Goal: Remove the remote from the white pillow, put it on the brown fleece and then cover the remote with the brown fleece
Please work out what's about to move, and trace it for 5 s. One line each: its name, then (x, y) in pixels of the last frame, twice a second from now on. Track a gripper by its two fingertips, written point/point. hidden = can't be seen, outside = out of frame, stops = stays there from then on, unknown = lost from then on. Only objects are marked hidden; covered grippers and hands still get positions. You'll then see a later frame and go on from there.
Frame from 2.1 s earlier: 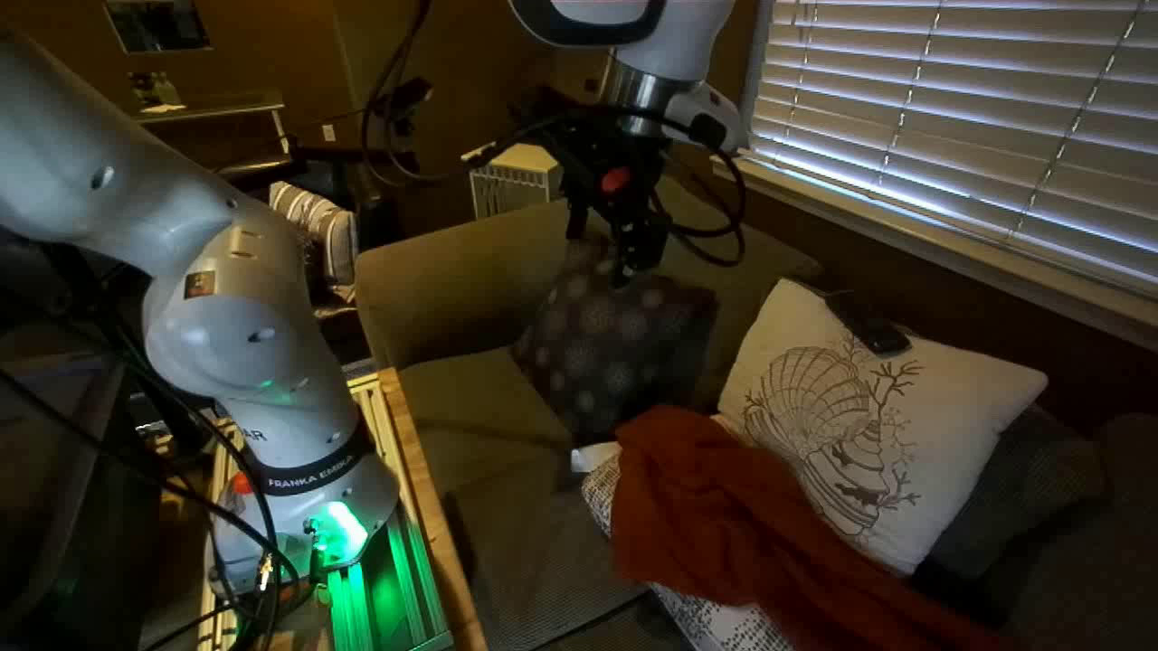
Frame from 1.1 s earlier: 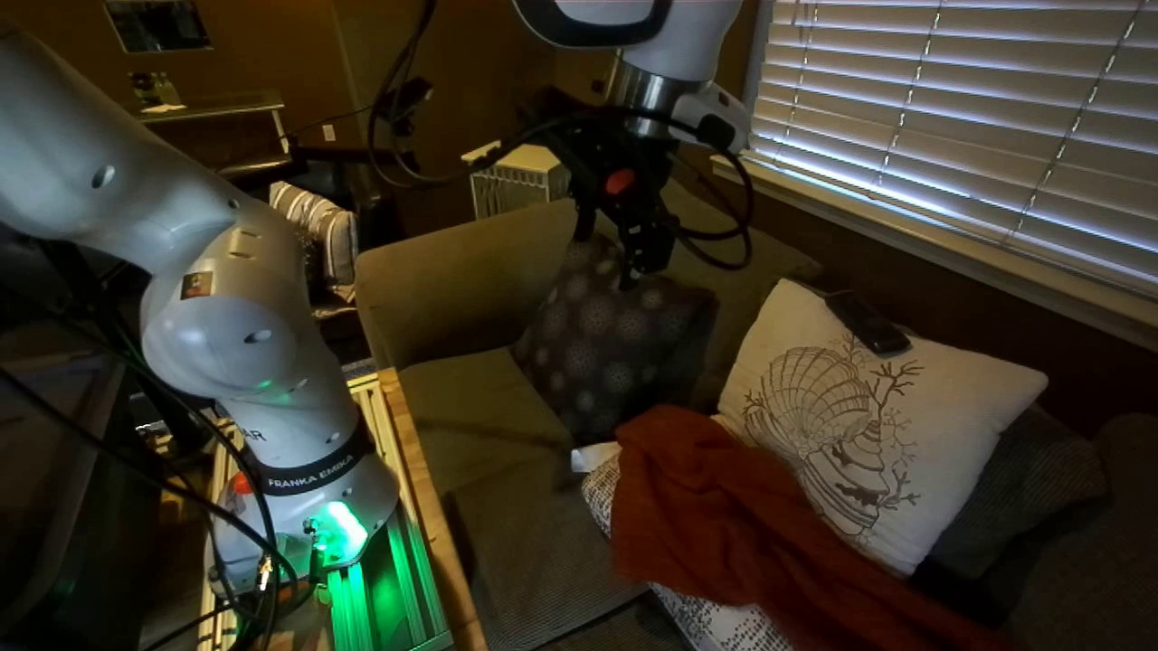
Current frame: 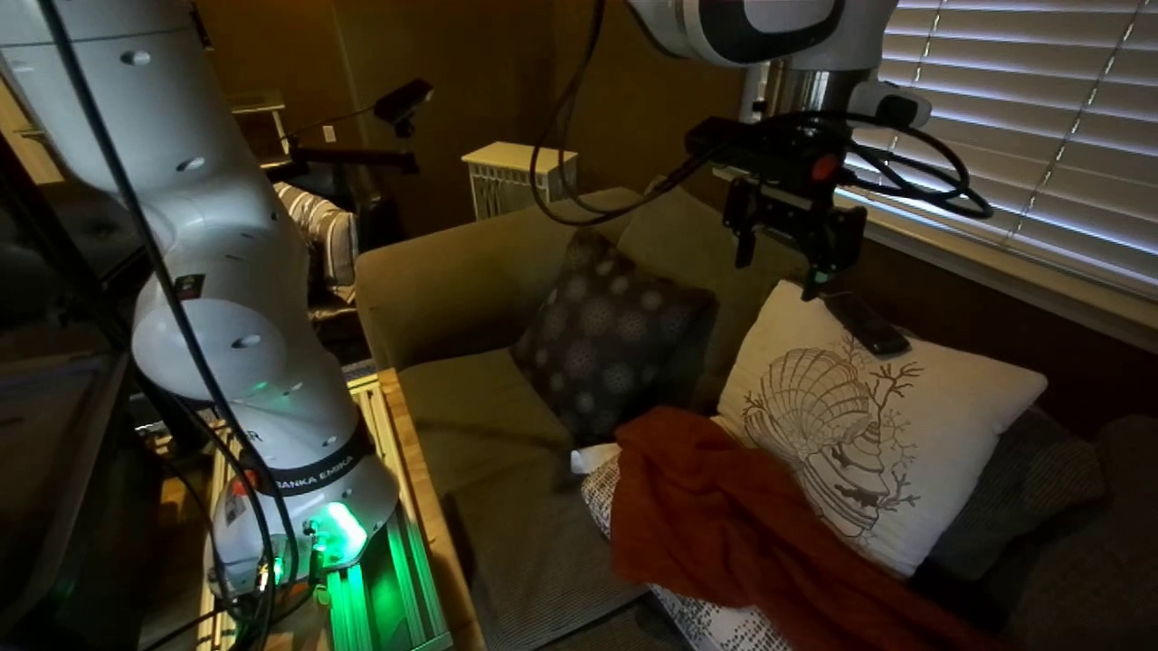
gripper: (813, 296)/(750, 267) (849, 300)/(794, 271) (852, 299)/(799, 269) (851, 304)/(806, 269) (863, 307)/(825, 272) (878, 313)/(827, 283) (893, 303)/(830, 285) (897, 297)/(833, 284) (897, 298)/(834, 286) (898, 309)/(833, 302) (897, 309)/(834, 308)

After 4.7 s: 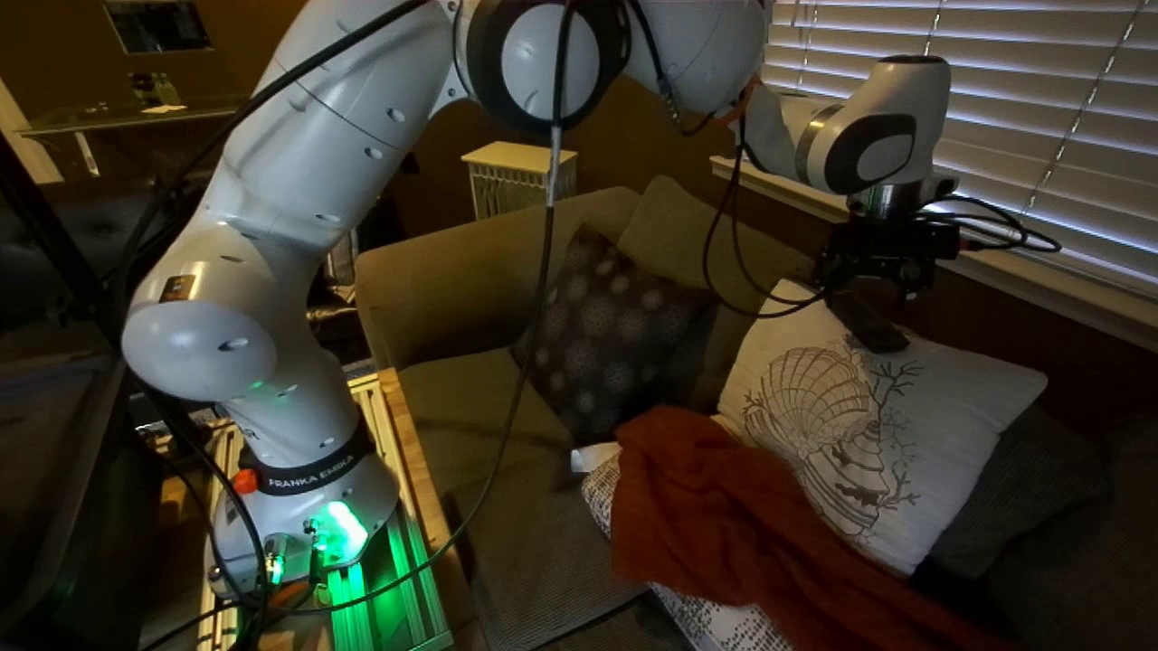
black remote control: (867, 322) (867, 322) (866, 322) (864, 322) (863, 322) (846, 310) (829, 297) (811, 289) (789, 292) (769, 301) (749, 319)
gripper: (898, 310)/(834, 306) (897, 310)/(835, 310) (897, 310)/(837, 313) (893, 312)/(837, 316) (878, 319)/(841, 321) (868, 313)/(832, 315) (839, 295)/(805, 296) (828, 290)/(794, 289) (809, 292)/(775, 289) (788, 303)/(755, 297) (773, 327)/(743, 315)

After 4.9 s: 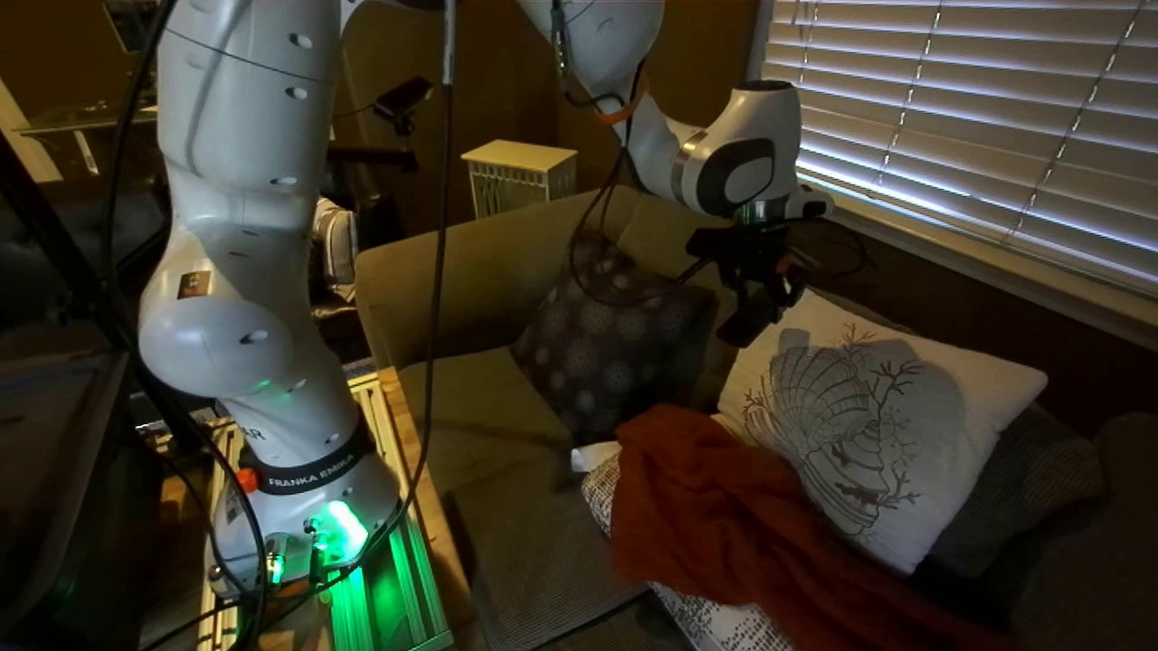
black remote control: (756, 311) (730, 339) (703, 366) (681, 390) (679, 419) (681, 442) (682, 466) (686, 487) (698, 498) (710, 503) (709, 507)
gripper: (776, 321)/(746, 311) (758, 345)/(734, 329) (724, 380)/(709, 359) (696, 406)/(692, 379) (689, 437)/(688, 409) (684, 463)/(684, 433) (691, 490)/(692, 458) (696, 511)/(697, 479) (710, 524)/(711, 492) (725, 529)/(725, 496) (717, 530)/(718, 499)

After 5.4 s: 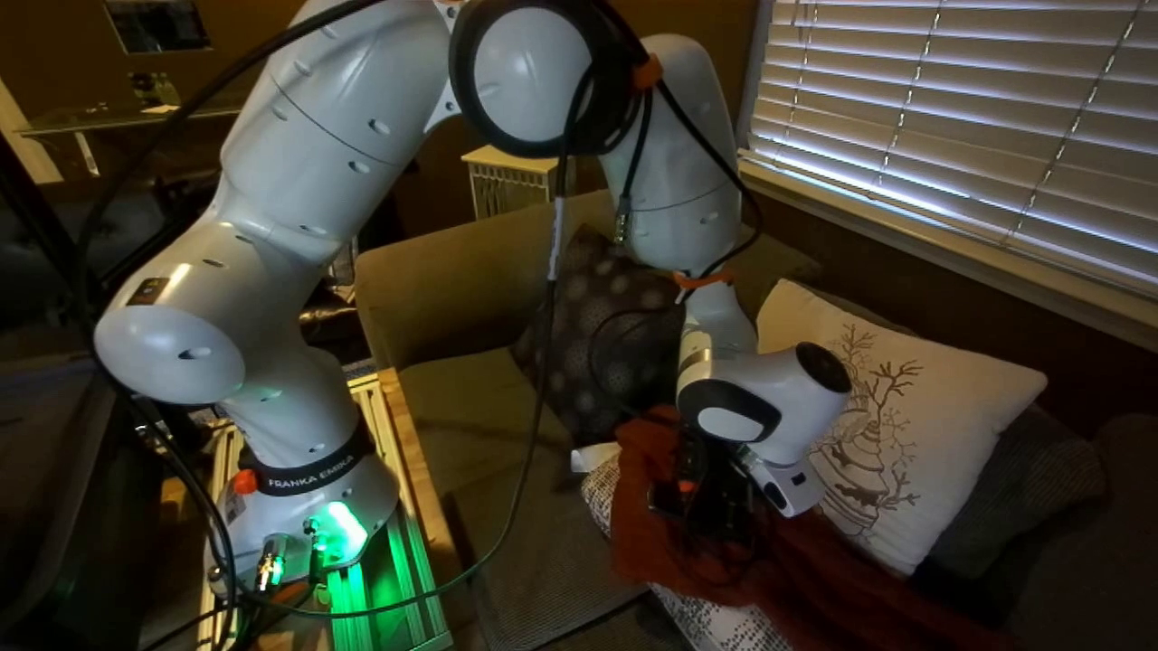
black remote control: (702, 510) (707, 513) (717, 517) (723, 521) (730, 524) stops
gripper: (705, 533)/(706, 502) (713, 537)/(715, 505) (726, 539)/(729, 508) (729, 547)/(734, 517) (742, 546)/(747, 517) (756, 547)/(763, 505) (768, 530)/(774, 486) (768, 512)/(772, 468) (766, 510)/(769, 471) (764, 504)/(765, 489) (765, 498)/(765, 496)

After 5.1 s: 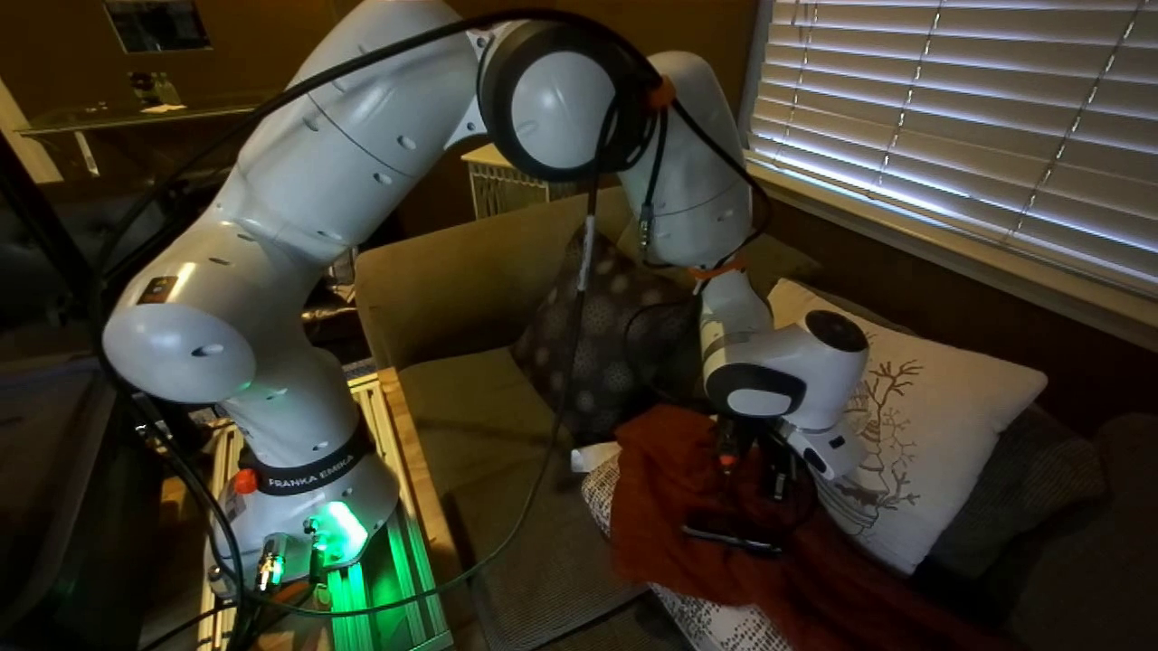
gripper: (764, 495)/(764, 494) (742, 497)/(742, 495) (712, 527)/(711, 525) (707, 555)/(706, 553) (698, 558)/(697, 555) (701, 573)/(697, 541) (712, 559)/(704, 504) (705, 532)/(696, 481) (704, 521)/(694, 481) (695, 511)/(690, 496) (680, 504)/(679, 501)

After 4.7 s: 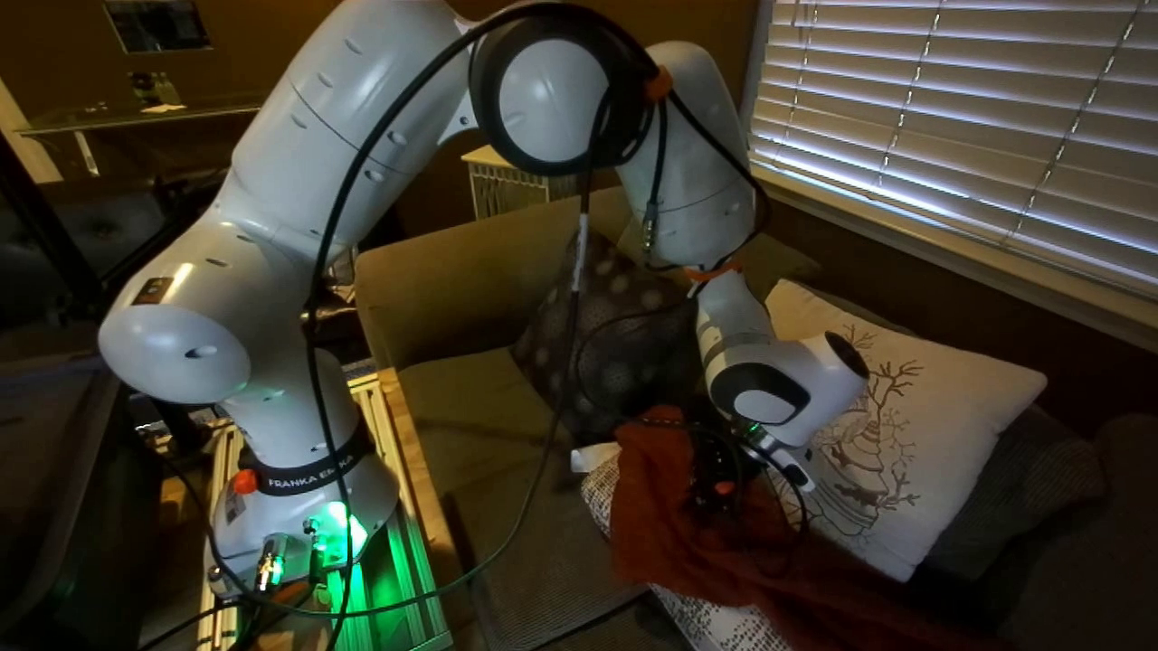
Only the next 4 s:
gripper: (690, 505)/(689, 500) (673, 504)/(672, 502) (662, 510)/(658, 501) (666, 527)/(651, 490) (689, 522)/(664, 474) (732, 516)/(700, 473) (784, 480)/(748, 438) (762, 447)/(742, 399) (734, 448)/(720, 398)

